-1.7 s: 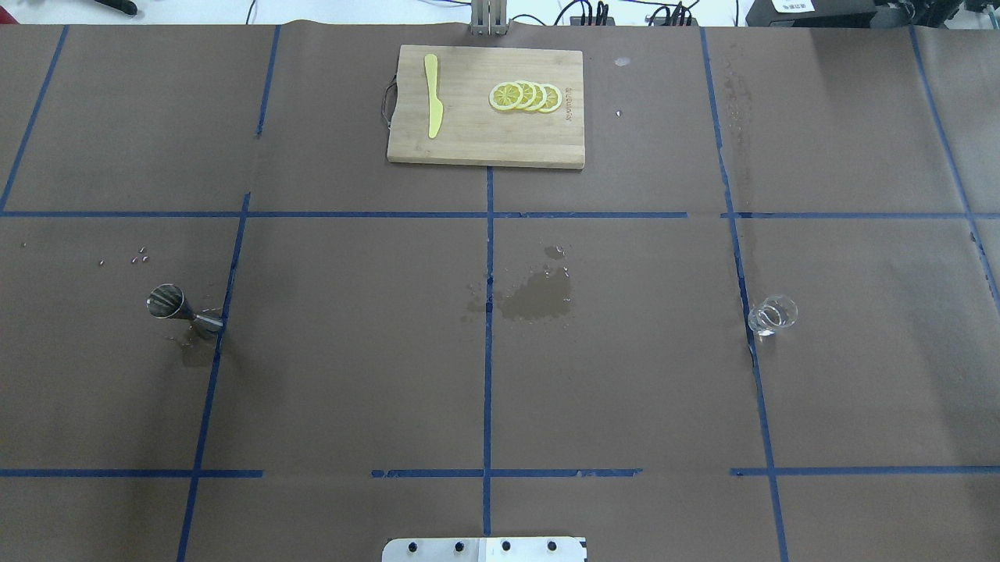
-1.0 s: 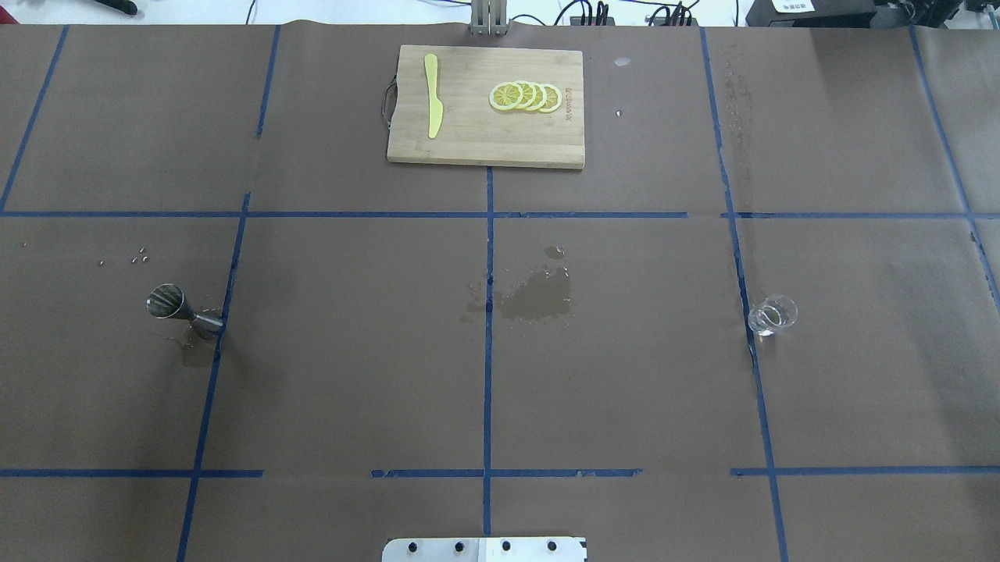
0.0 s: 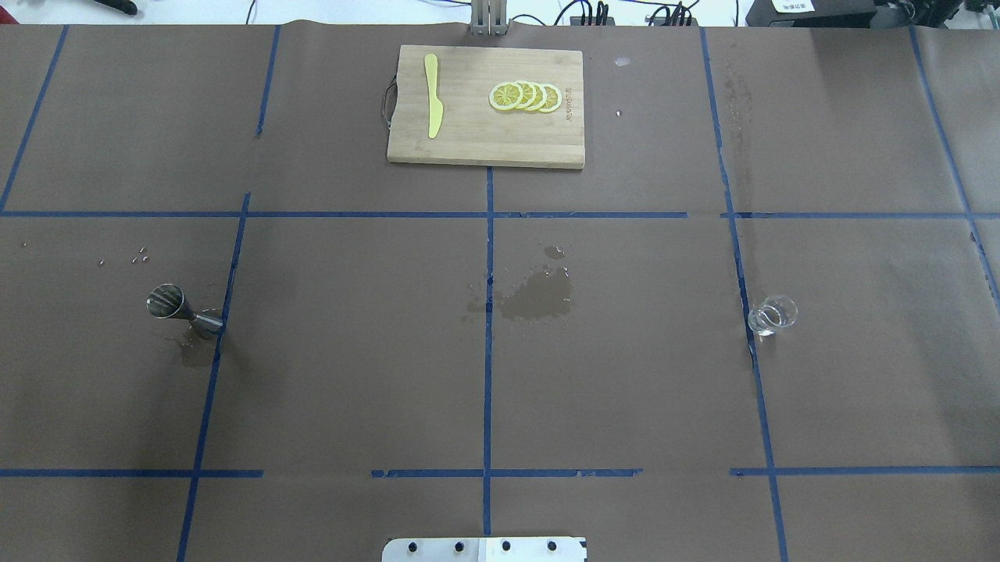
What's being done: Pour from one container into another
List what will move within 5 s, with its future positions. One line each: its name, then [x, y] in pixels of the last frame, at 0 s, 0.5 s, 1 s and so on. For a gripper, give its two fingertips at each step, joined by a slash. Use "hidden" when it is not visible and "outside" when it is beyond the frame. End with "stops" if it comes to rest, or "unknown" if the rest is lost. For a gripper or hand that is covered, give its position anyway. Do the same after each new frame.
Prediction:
robot's left gripper: outside outside outside outside [27, 172]/[76, 193] [63, 192]/[116, 214] [95, 225]/[153, 246] [115, 261]/[175, 280] [139, 284]/[197, 301] [159, 299]/[214, 314] [167, 306]/[217, 319]

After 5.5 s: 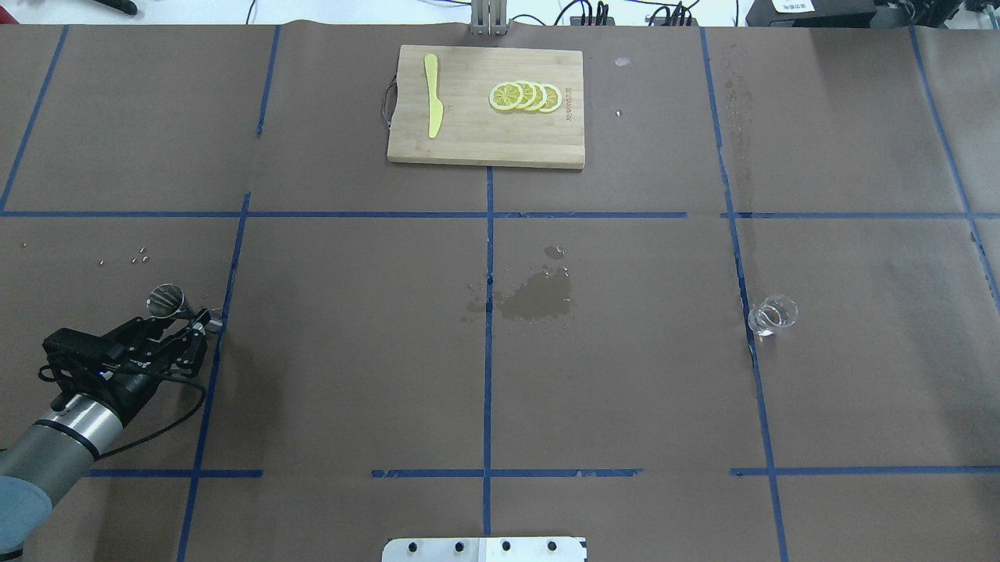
steel jigger: [186, 312] [186, 311] [186, 310] [186, 308] [194, 307] [216, 307] [269, 295] [356, 273] [442, 251] stops
robot's left gripper: [181, 308]/[210, 315] [188, 308]/[207, 313] [192, 308]/[206, 312] [192, 306]/[205, 309] [201, 299]/[214, 304] [227, 305]/[237, 314] [272, 293]/[277, 307] [381, 259]/[382, 274] [446, 252]/[448, 267] stops
robot's right gripper: outside outside outside outside outside outside outside outside outside [955, 227]/outside [862, 260]/[923, 260]

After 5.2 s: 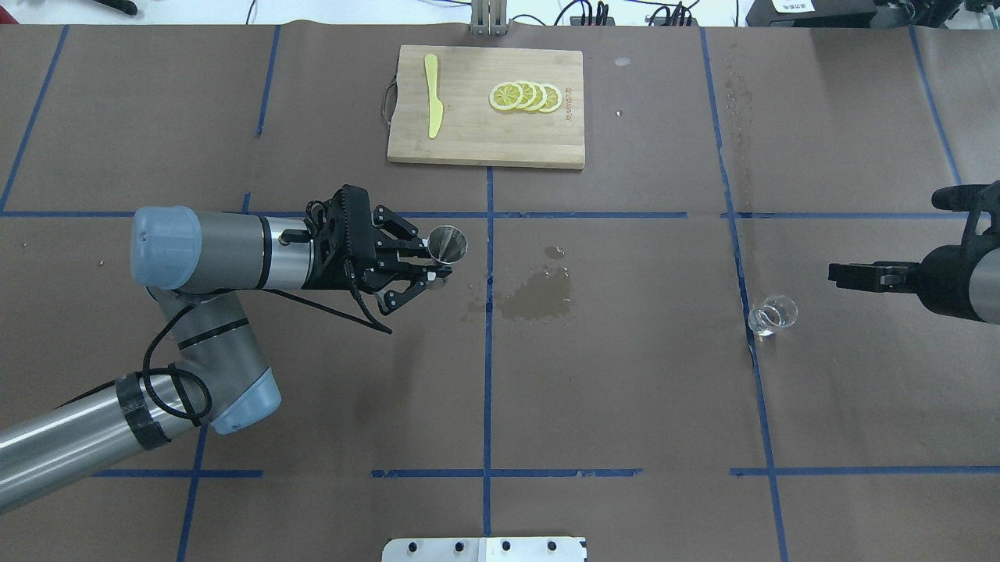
robot's right gripper: [833, 271]/[894, 270] [798, 295]/[859, 287] [763, 308]/[825, 300] [756, 311]/[816, 305] [746, 316]/[805, 309] [746, 318]/[805, 312] [743, 319]/[799, 313] [751, 314]/[785, 310] [751, 313]/[783, 310] [747, 312]/[778, 309] [742, 307]/[774, 302]

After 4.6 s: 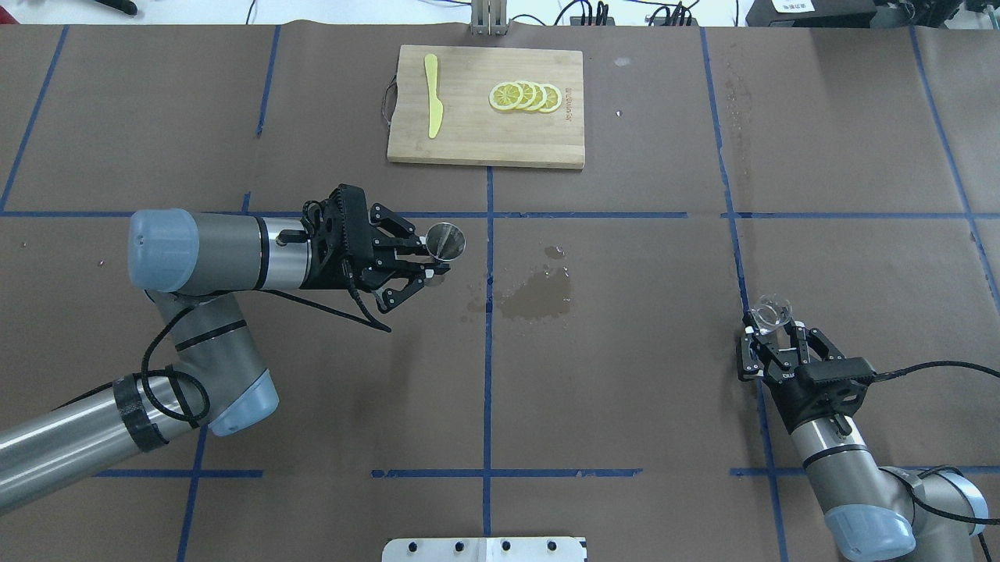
steel jigger: [444, 251] [442, 251] [442, 251] [442, 250] [447, 254] [452, 259] [454, 260] [458, 261] [469, 267] [477, 269] [484, 269]
small clear glass beaker: [769, 317] [765, 307] [756, 287] [705, 259] [668, 247] [614, 229] [576, 219] [553, 219] [550, 220] [546, 225] [542, 232]
robot's left gripper: [446, 254]/[449, 268] [445, 254]/[448, 268] [445, 254]/[448, 269] [445, 253]/[448, 267] [450, 257]/[453, 271] [453, 263]/[456, 277] [456, 264]/[459, 278] [460, 264]/[463, 279] [469, 269]/[473, 283] [480, 274]/[484, 289] [487, 272]/[491, 286]
robot's right gripper: [746, 312]/[778, 309] [742, 305]/[774, 301] [738, 287]/[771, 281] [687, 258]/[720, 252] [647, 246]/[681, 236] [591, 230]/[628, 216] [545, 215]/[583, 198] [536, 219]/[572, 200] [535, 220]/[571, 200] [539, 221]/[574, 201] [530, 231]/[565, 211]

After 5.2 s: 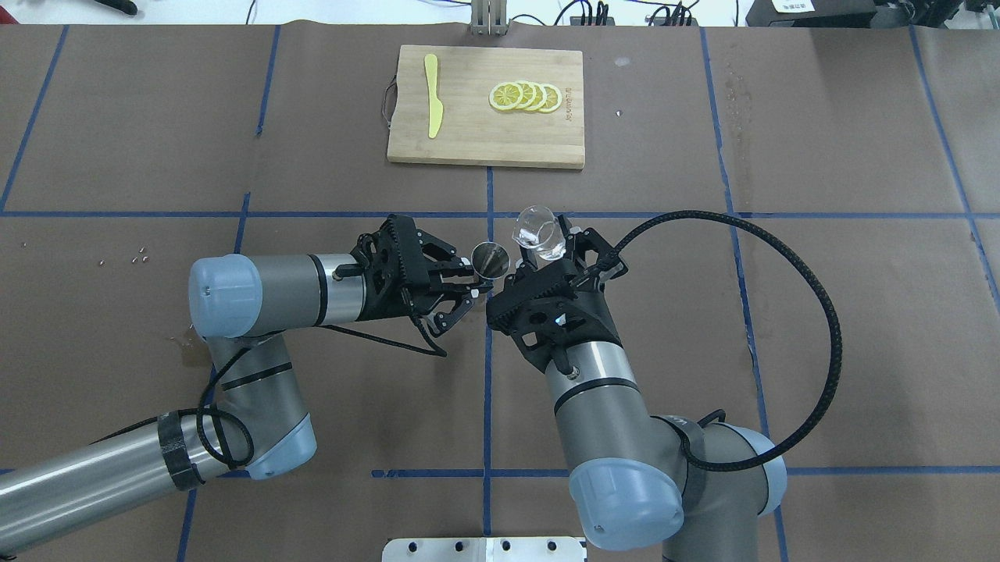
small clear glass beaker: [539, 236] [523, 245] [523, 243] [525, 241] [519, 234] stops
robot's right gripper: [524, 242]/[559, 221] [513, 251]/[546, 229] [516, 248]/[547, 225] [520, 246]/[548, 222] [514, 240]/[539, 214] stops

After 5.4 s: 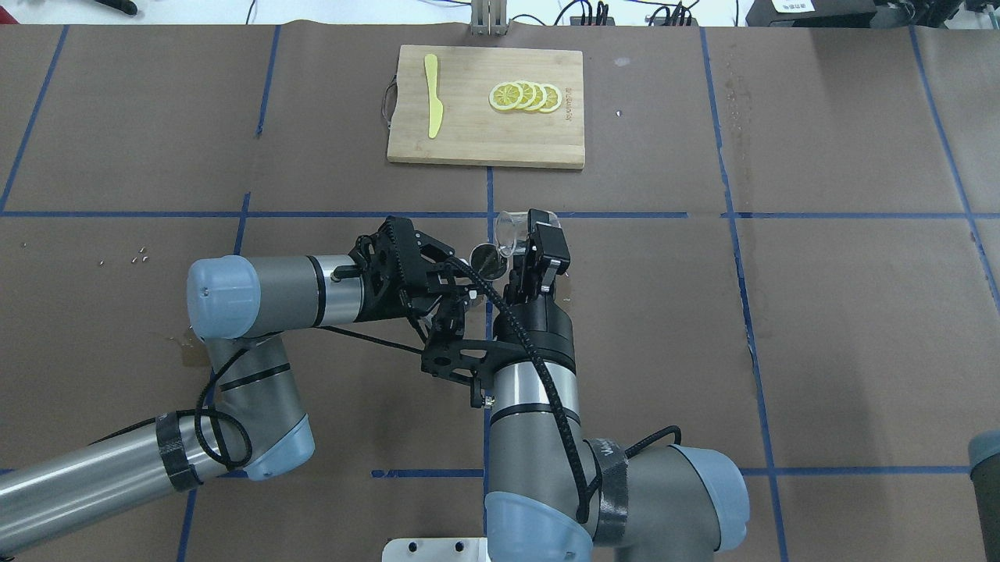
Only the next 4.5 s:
small clear glass beaker: [522, 233] [514, 226] [521, 218] [560, 217] [620, 230] [679, 242] [721, 256] [756, 271] [766, 283] [766, 287]
robot's right gripper: [523, 238]/[536, 209] [510, 233]/[534, 203] [502, 226]/[539, 202] [541, 212]/[582, 195] [595, 219]/[635, 209] [655, 239]/[692, 233] [700, 257]/[734, 252] [742, 268]/[773, 265] [745, 278]/[775, 275] [743, 284]/[774, 280]

